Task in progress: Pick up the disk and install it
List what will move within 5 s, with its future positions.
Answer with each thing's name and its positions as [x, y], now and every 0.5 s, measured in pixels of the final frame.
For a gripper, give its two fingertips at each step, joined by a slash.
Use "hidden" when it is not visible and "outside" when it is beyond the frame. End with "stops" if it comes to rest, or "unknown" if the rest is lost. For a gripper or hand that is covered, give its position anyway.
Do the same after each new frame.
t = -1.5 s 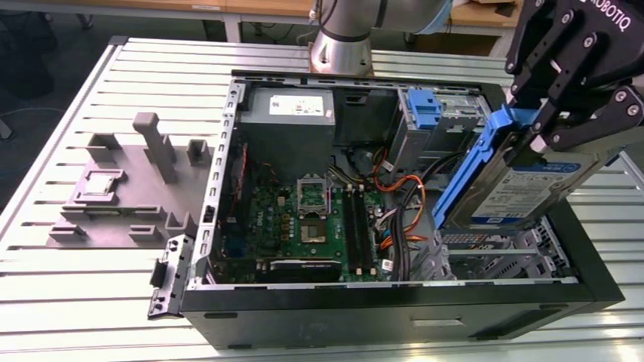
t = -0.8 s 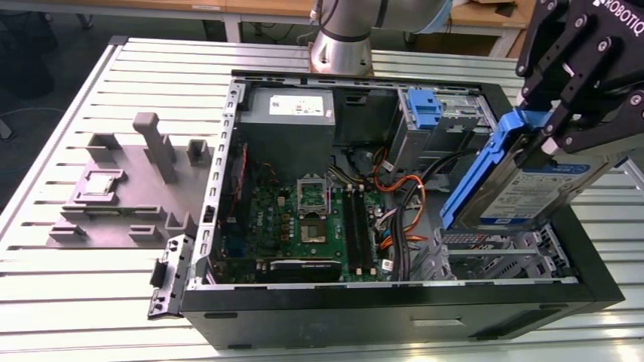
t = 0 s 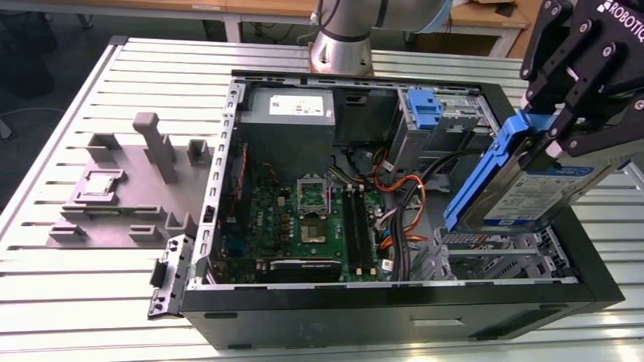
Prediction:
hard drive in blue caddy: [538, 179] [538, 179] [538, 180] [538, 181] [538, 184] [536, 187] [534, 190] [532, 192] [531, 195] stops
black Robotiq gripper: [536, 167]/[529, 151] [536, 167]/[529, 151] [536, 168]/[529, 152] [536, 170]/[529, 153] [535, 172]/[528, 156] [533, 176]/[526, 160] [530, 180]/[523, 164] [528, 183]/[521, 167] [527, 186]/[520, 170] stops

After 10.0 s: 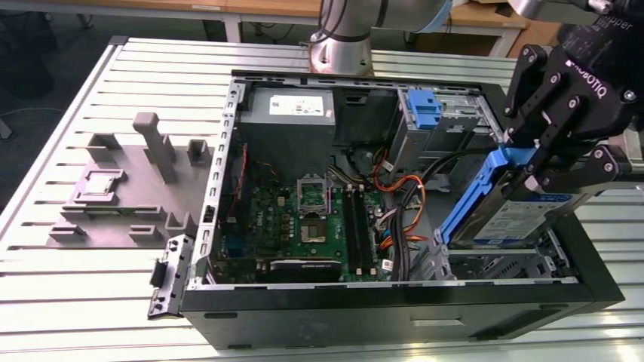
hard drive in blue caddy: [523, 204] [522, 205] [521, 207] [520, 208] [518, 209] [517, 210] stops
black Robotiq gripper: [518, 196]/[511, 180] [517, 198]/[510, 182] [515, 199]/[508, 183] [514, 201]/[506, 185] [512, 202]/[505, 186] [511, 203]/[504, 187] stops

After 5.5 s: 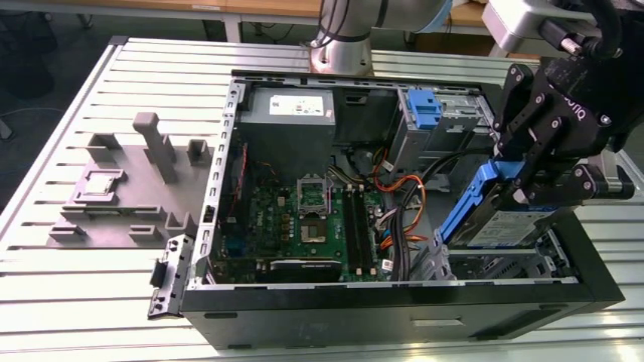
black Robotiq gripper: [507, 207]/[500, 191] [507, 208]/[500, 192] [506, 209]/[499, 193] [505, 209]/[498, 193] [504, 210]/[497, 194] [503, 211]/[496, 195] [502, 212]/[495, 197] [501, 213]/[495, 198] stops

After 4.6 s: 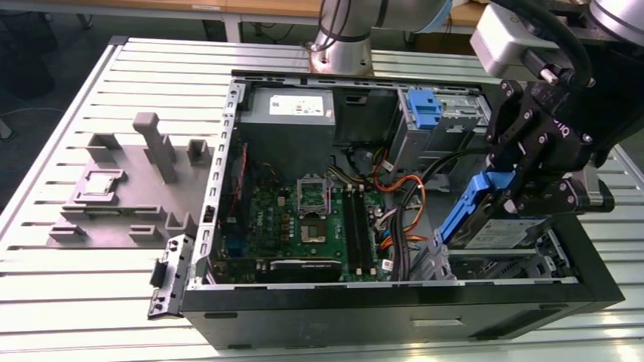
hard drive in blue caddy: [505, 222] [504, 223] [503, 224] [502, 225] [501, 226] [500, 227] [500, 228] [499, 228] [499, 228] [477, 252] [466, 264]
black Robotiq gripper: [498, 216]/[492, 201] [497, 217]/[491, 202] [497, 218]/[491, 203] [496, 219]/[490, 204] [495, 220]/[489, 205] [494, 221]/[488, 206] [494, 222]/[488, 207] [493, 222]/[487, 207] [493, 222]/[487, 207] [495, 225]/[476, 195] [494, 228]/[470, 191]

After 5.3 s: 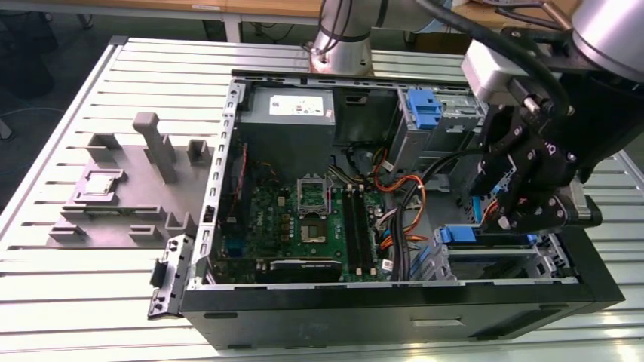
black Robotiq gripper: [493, 229]/[470, 193] [487, 231]/[471, 206] [483, 232]/[472, 216] [481, 232]/[475, 221] [480, 232]/[475, 223] [478, 232]/[473, 223] [479, 232]/[474, 223] [482, 232]/[477, 222] [484, 230]/[479, 221] [486, 229]/[481, 220] [489, 228]/[484, 218]

